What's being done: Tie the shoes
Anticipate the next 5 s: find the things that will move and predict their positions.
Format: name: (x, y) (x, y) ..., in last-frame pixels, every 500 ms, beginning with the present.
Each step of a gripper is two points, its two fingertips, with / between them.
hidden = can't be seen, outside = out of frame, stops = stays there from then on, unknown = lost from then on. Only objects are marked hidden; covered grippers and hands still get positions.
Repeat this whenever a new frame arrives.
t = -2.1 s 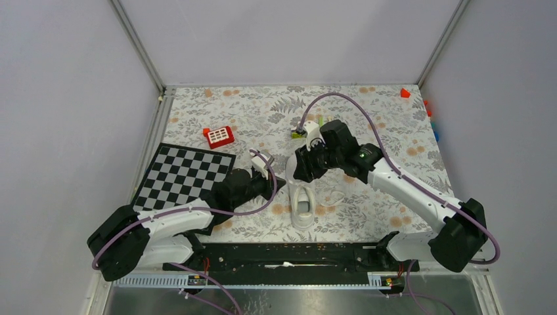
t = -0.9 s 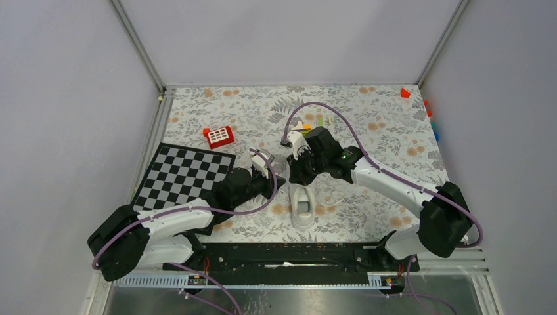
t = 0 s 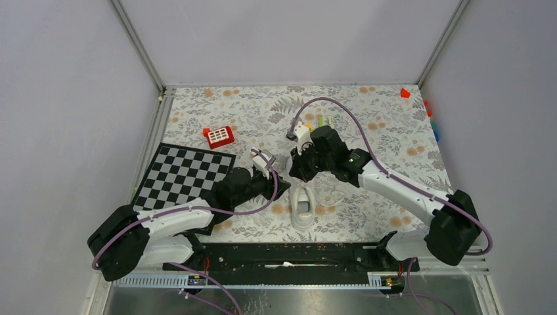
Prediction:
robot's left gripper: (283, 178)/(290, 183) (285, 174)/(294, 182) (286, 169)/(296, 180) (292, 171)/(301, 183) (299, 170)/(307, 182) (294, 167)/(302, 178) (294, 173)/(301, 181) (283, 167)/(296, 183) (289, 166)/(302, 184) (296, 168)/(308, 186) (300, 170)/(308, 181)

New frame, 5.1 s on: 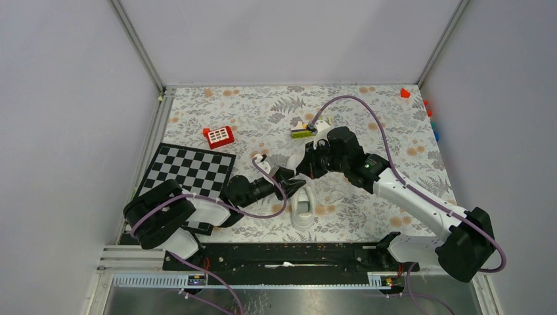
robot's left gripper: (300, 172)/(306, 180) (295, 172)/(304, 186) (289, 166)/(300, 179) (282, 168)/(296, 183) (297, 163)/(309, 179) (305, 168)/(314, 182) (311, 171)/(313, 175) (310, 171)/(314, 177) (310, 173)/(314, 181) (311, 177)/(313, 180) (312, 180)/(312, 180)
robot's right gripper: (297, 169)/(297, 169) (297, 169)/(297, 169) (297, 168)/(297, 168) (304, 165)/(304, 165) (304, 165)/(304, 165) (304, 165)/(304, 165) (304, 165)/(304, 165) (304, 165)/(304, 165) (304, 165)/(304, 165) (304, 165)/(304, 165) (300, 165)/(308, 164)

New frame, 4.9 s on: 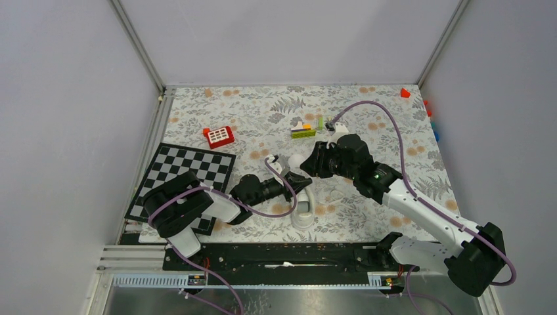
robot's right gripper: (301, 165)/(307, 165) (325, 159)/(346, 160) (339, 194)/(349, 200) (332, 203)/(339, 211) (340, 200)/(344, 204) (341, 193)/(344, 198) (338, 191)/(344, 195) (339, 193)/(339, 193) (337, 174)/(337, 174) (314, 168)/(314, 168) (296, 160)/(296, 160)

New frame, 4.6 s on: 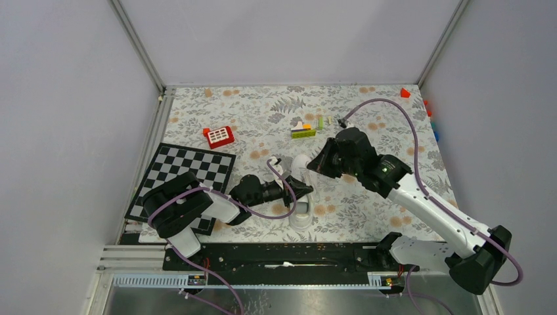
robot's right gripper: (308, 166)/(308, 166) (294, 159)/(294, 159) (292, 159)/(292, 159) (306, 160)/(306, 160) (316, 166)/(316, 166) (327, 176)/(327, 176) (325, 188)/(325, 188) (325, 195)/(325, 195) (317, 201)/(322, 201) (318, 200)/(328, 199) (312, 182)/(321, 183)

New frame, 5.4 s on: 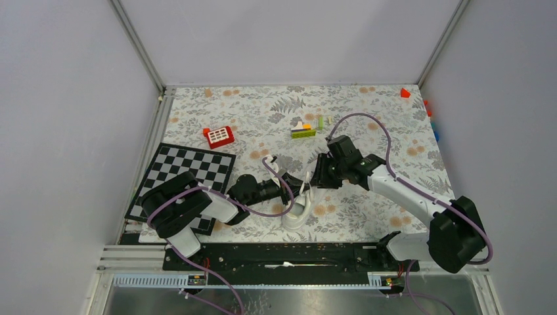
robot's right gripper: (310, 184)/(317, 185) (313, 186)/(317, 187) (316, 190)/(318, 191) (322, 195)/(322, 195) (327, 209)/(327, 209) (322, 222)/(327, 223) (321, 196)/(329, 197) (305, 205)/(317, 206) (303, 209)/(306, 210) (316, 207)/(316, 207) (321, 202)/(321, 202)

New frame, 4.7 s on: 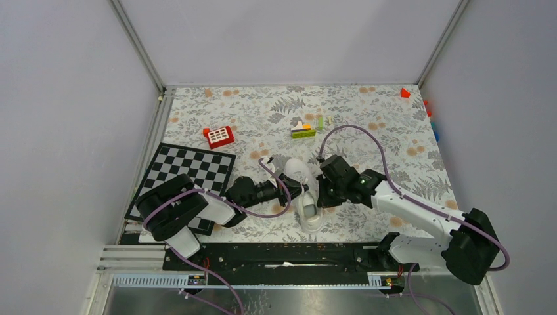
robot's right gripper: (319, 204)/(319, 204) (319, 201)/(326, 199) (307, 188)/(316, 185) (302, 187)/(302, 187) (307, 185)/(307, 185) (308, 189)/(308, 189) (313, 187)/(314, 187) (309, 187)/(315, 186) (310, 191)/(312, 191) (297, 198)/(299, 198) (304, 193)/(306, 192)

